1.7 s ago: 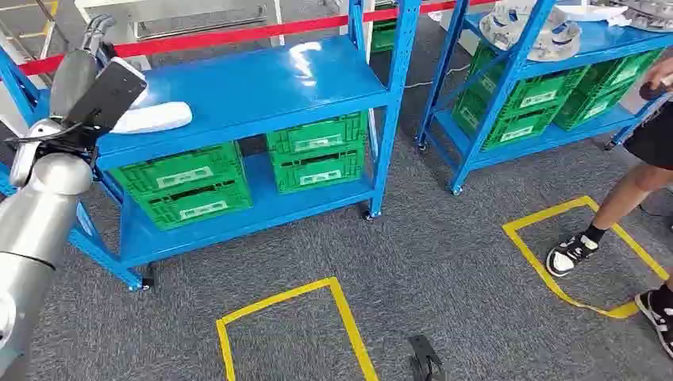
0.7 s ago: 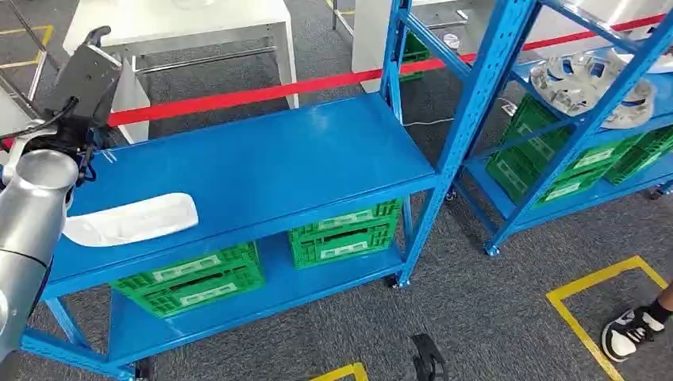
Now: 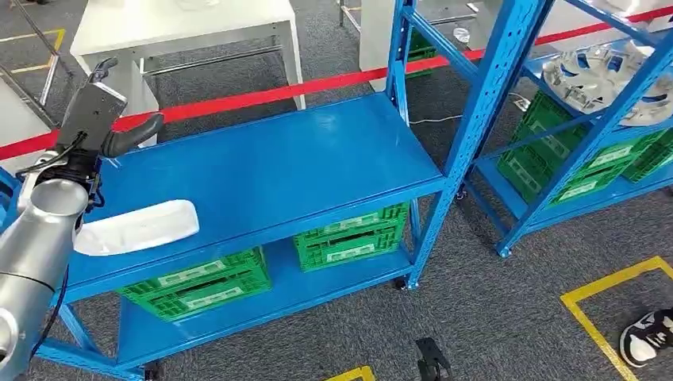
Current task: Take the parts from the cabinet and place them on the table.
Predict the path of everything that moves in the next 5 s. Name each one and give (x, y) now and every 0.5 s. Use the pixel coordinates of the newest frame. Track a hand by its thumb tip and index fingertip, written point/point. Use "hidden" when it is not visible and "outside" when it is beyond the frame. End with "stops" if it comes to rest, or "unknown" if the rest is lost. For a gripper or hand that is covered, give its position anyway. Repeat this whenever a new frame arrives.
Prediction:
white curved plastic shell: (135, 228) (139, 229) (143, 231) (144, 230) (144, 229) (144, 229) (144, 229) (141, 228) (138, 226) (158, 197) (147, 199)
left robot hand: (161, 118)/(115, 61) (165, 172)/(138, 111) (169, 226)/(162, 160) (180, 234)/(170, 167) (187, 241)/(181, 178) (190, 248)/(197, 194) (188, 246)/(199, 206) (178, 241)/(184, 219) (168, 236)/(170, 222) (175, 207)/(162, 191) (149, 232)/(131, 207)

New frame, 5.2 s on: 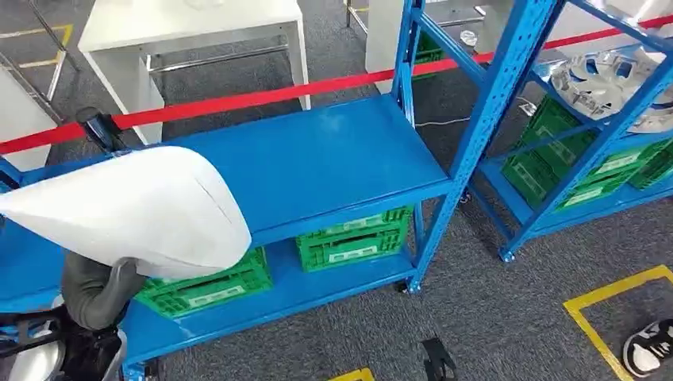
white curved plastic shell: (131, 213) (105, 258) (96, 278) (98, 280) (98, 277) (97, 278) (98, 279) (99, 279) (100, 278) (98, 278) (89, 283)
left robot hand: (128, 260)/(114, 229) (101, 310)/(87, 276) (90, 330)/(76, 296) (91, 329)/(76, 297) (91, 324)/(77, 293) (90, 323)/(76, 293) (91, 324)/(77, 294) (93, 324)/(78, 293) (93, 321)/(78, 291) (90, 320)/(76, 290) (78, 325)/(65, 296)
right robot hand: (439, 367)/(426, 361) (432, 370)/(419, 365) (431, 369)/(418, 363) (433, 365)/(420, 358) (431, 364)/(417, 357) stops
human hand: outside outside outside outside (666, 107)/(658, 108) (657, 93)/(647, 96) (640, 73)/(629, 78) (623, 54)/(612, 59) (609, 36)/(599, 41) (597, 22)/(588, 27) outside

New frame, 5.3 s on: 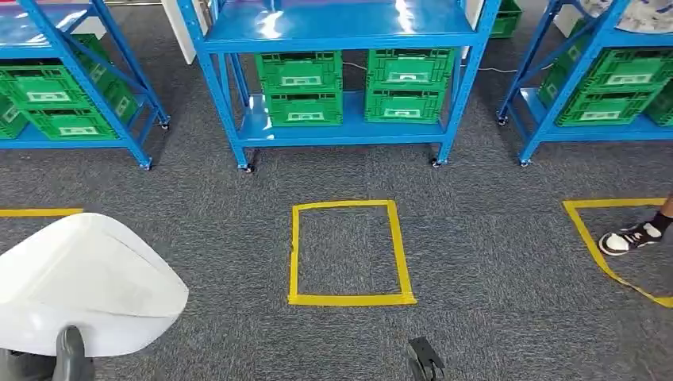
white curved plastic shell: (84, 286) (68, 298) (32, 307) (39, 314) (47, 320) (63, 304) (61, 290) (63, 284) (65, 278) (68, 254) (48, 266)
left robot hand: (70, 327)/(59, 299) (60, 337)/(49, 308) outside outside (17, 364)/(8, 335) (36, 340)/(27, 313) (43, 324)/(33, 298) (43, 315)/(32, 289) (43, 306)/(32, 281) (47, 281)/(34, 256) outside
right robot hand: (425, 365)/(411, 359) (426, 365)/(412, 359) (414, 367)/(402, 365) (410, 368)/(396, 366) (405, 369)/(391, 367) (402, 367)/(389, 364) (427, 367)/(414, 363) (435, 366)/(422, 362) (442, 364)/(431, 360) stops

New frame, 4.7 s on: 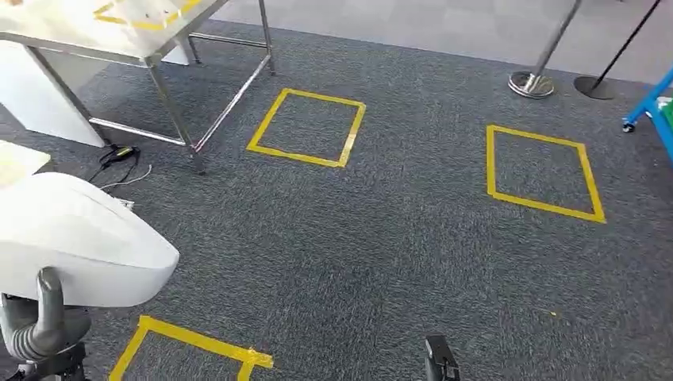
white curved plastic shell: (69, 242) (34, 282) (16, 280) (13, 286) (16, 290) (16, 297) (13, 307) (11, 316) (10, 322) (9, 327) (9, 331)
white curved plastic shell: hidden hidden (6, 126) (63, 105) (155, 77) (205, 70) (226, 77) (246, 84) (264, 104) (281, 135) (297, 165)
right robot hand: (441, 364)/(428, 359) (442, 368)/(429, 363) (433, 364)/(419, 348) (435, 357)/(416, 336) (425, 355)/(406, 339) (420, 355)/(401, 341) (420, 355)/(401, 342) (420, 356)/(401, 343) (418, 356)/(400, 344) stops

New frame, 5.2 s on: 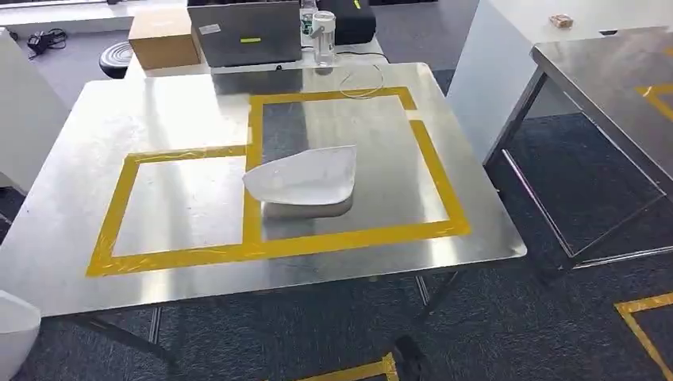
white curved plastic shell: (8, 333) (8, 330) (7, 328) hidden hidden hidden (126, 217) (95, 220) (123, 185) (118, 168) (142, 140)
white curved plastic shell: (304, 177) (299, 180) (285, 183) (247, 186) (256, 183) (258, 183) (259, 182) (233, 178) (250, 154) (231, 134) (248, 115)
left robot hand: outside outside outside outside outside outside (118, 201)/(54, 156) (88, 267)/(2, 256) (88, 328)/(3, 305) (200, 300)/(172, 252) outside
right robot hand: (412, 357)/(395, 347) (413, 358)/(397, 348) (415, 358)/(400, 347) (419, 356)/(404, 342) (420, 355)/(405, 340) (420, 356)/(405, 342) (420, 357)/(405, 343) (422, 357)/(407, 343) (423, 355)/(406, 340) (429, 357)/(412, 343) (425, 357)/(408, 345)

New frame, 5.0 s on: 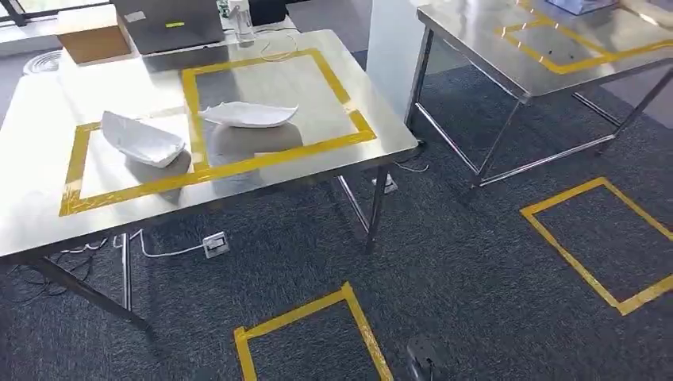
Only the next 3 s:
white curved plastic shell: (142, 140) (143, 117) (162, 97) (157, 75) (158, 59) (160, 44) (157, 38)
white curved plastic shell: (248, 115) (243, 94) (254, 80) (246, 58) (242, 43) (241, 31) (236, 23)
right robot hand: (425, 357)/(408, 345) (426, 355)/(408, 341) (420, 353)/(401, 337) (418, 349)/(400, 334) (418, 348)/(400, 334) (422, 351)/(406, 335) (432, 362)/(420, 344)

